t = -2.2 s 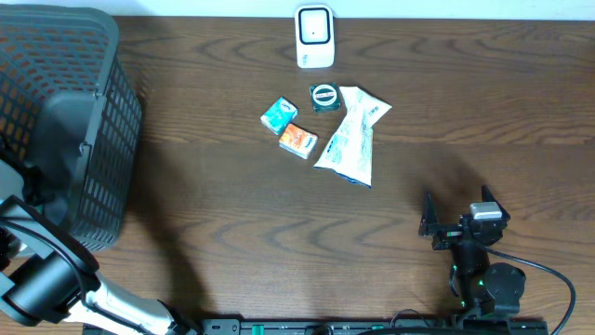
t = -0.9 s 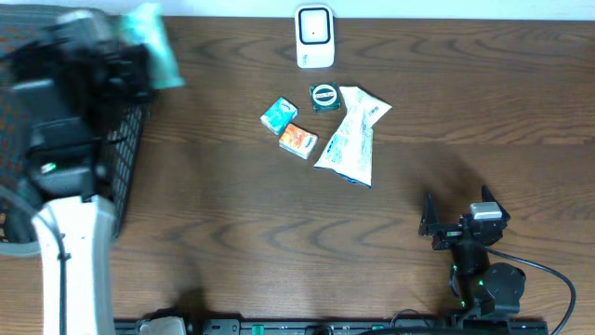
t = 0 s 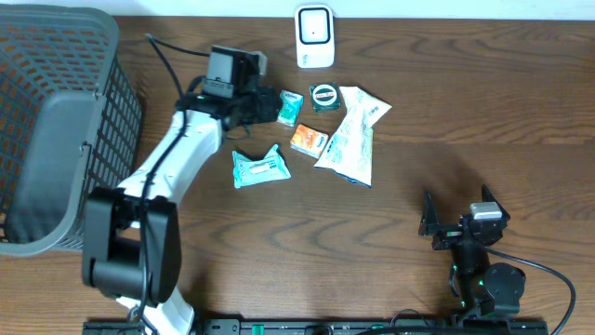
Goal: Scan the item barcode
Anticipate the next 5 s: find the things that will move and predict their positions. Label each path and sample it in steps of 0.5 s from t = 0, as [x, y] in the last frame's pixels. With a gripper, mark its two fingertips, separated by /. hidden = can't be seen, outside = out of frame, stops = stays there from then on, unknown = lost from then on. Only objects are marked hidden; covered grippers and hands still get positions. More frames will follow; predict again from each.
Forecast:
robot's left gripper: [263, 104]/[279, 102] [190, 114]/[233, 107] [164, 122]/[208, 116] [160, 122]/[204, 115] stops
robot's right gripper: [428, 191]/[480, 187] [428, 191]/[480, 187] [428, 191]/[480, 187] [428, 191]/[480, 187] [428, 191]/[480, 187] [428, 191]/[480, 187] [439, 182]/[499, 174] [477, 146]/[555, 135] [385, 99]/[428, 52] [318, 55]/[360, 25] [307, 112]/[342, 87]

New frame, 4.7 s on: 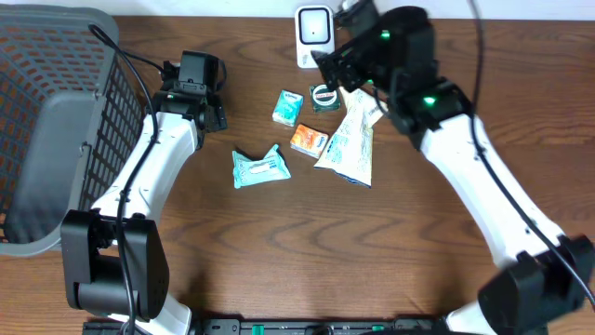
cream snack bag: [352, 136] [352, 136] [352, 136] [361, 137] [367, 136] [358, 128] [349, 123] [349, 123] [349, 123] [349, 123] [368, 118]
robot's right gripper: [314, 57]/[358, 30] [302, 114]/[337, 92] [321, 116]/[358, 110] [339, 140]/[366, 133] [367, 139]/[367, 139] [371, 101]/[371, 101] [395, 105]/[396, 105] [323, 104]/[354, 96] [322, 122]/[353, 112] [345, 130]/[359, 125] [362, 120]/[362, 120]

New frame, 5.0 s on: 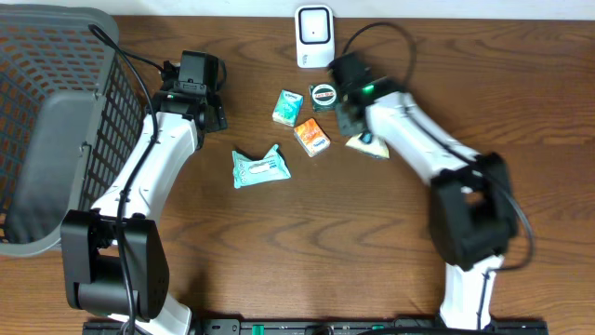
cream snack bag: [369, 117] [379, 114] [400, 121] [417, 134] [428, 144] [415, 131] [397, 112] [363, 69] [328, 37] [347, 25] [429, 33]
robot's right gripper: [362, 117]/[363, 117] [370, 104]/[371, 104] [401, 125]/[404, 128] [438, 142]/[456, 150] [434, 115]/[475, 127] [412, 136]/[431, 143] [394, 115]/[394, 115] [348, 29]/[348, 29] [316, 4]/[316, 4] [317, 19]/[317, 19] [376, 12]/[376, 12]

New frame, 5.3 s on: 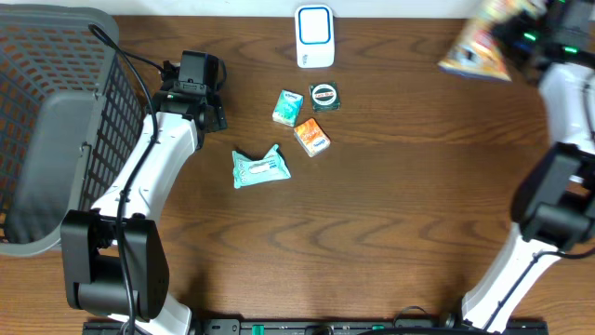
cream snack bag: [483, 39] [564, 101] stops
dark green box with round white label: [324, 97] [324, 97] [324, 97] [324, 97] [324, 97] hidden hidden hidden hidden [340, 96] hidden
robot's right gripper: [503, 30]/[504, 32] [574, 92]/[588, 113] [470, 70]/[492, 87] [341, 69]/[373, 68] [305, 93]/[339, 85] [311, 97]/[341, 89] [311, 106]/[344, 100] [316, 108]/[346, 103] [341, 107]/[370, 105] [335, 88]/[366, 86] [329, 78]/[360, 87]

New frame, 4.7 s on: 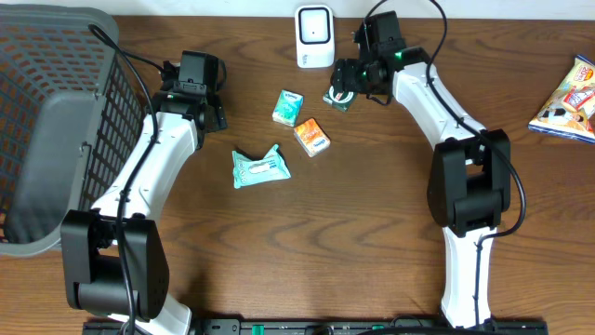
dark green box with round white label: [340, 96] hidden hidden hidden [346, 73] [343, 77] [359, 99] [375, 124] [378, 133] stops
robot's right gripper: [333, 79]/[364, 82] [321, 84]/[352, 95] [330, 92]/[358, 104] [329, 97]/[348, 100] [334, 78]/[349, 80] [338, 81]/[346, 82] [355, 105]/[370, 105] [367, 126]/[398, 123] [365, 114]/[397, 115] [354, 122]/[386, 113] [362, 122]/[394, 112]

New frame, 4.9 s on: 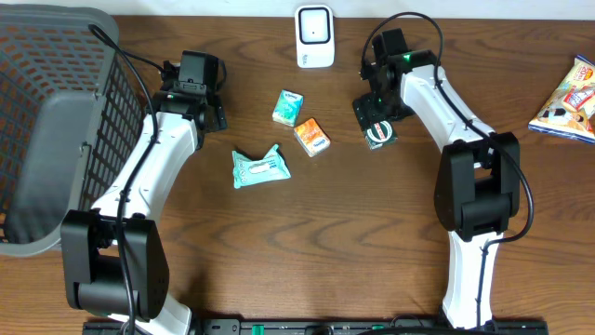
dark green box with round white label: [378, 133] [378, 133] [378, 133] [378, 134] [377, 135] [372, 119] [367, 99] [362, 86] [360, 76] [358, 73] [355, 88]
robot's right gripper: [362, 122]/[395, 112] [364, 132]/[391, 123] [358, 125]/[383, 118] [360, 132]/[386, 125] [363, 131]/[383, 126] [349, 113]/[368, 111] [359, 85]/[369, 90] [357, 71]/[363, 77] [357, 61]/[359, 67] [356, 61]/[357, 66] [341, 79]/[358, 81]

